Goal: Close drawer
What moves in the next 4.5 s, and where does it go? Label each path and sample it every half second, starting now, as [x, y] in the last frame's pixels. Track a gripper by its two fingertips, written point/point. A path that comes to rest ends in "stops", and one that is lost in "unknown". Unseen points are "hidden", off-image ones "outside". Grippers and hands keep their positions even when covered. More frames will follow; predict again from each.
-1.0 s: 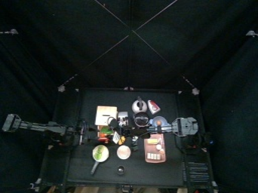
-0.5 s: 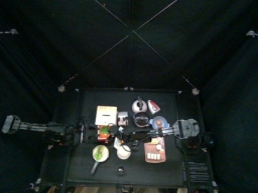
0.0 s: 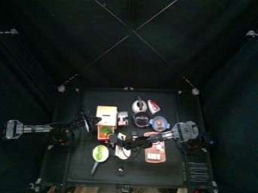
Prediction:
wooden drawer with red front: [106, 133] [106, 133] [106, 133] [106, 133] [106, 132] [106, 130] [106, 126] [106, 123] [106, 121] [106, 120]
robot's left gripper: [100, 117]/[102, 121] [102, 111]/[104, 113] [102, 113]/[104, 115] [102, 115]/[105, 117] stops
robot's right gripper: [107, 148]/[108, 145] [104, 147]/[105, 144] [104, 145]/[105, 143] [103, 145]/[104, 143] [104, 143]/[105, 141] [104, 140]/[104, 138] [103, 137]/[104, 135] [104, 132]/[105, 130] [104, 128]/[106, 126] [104, 128]/[105, 126]

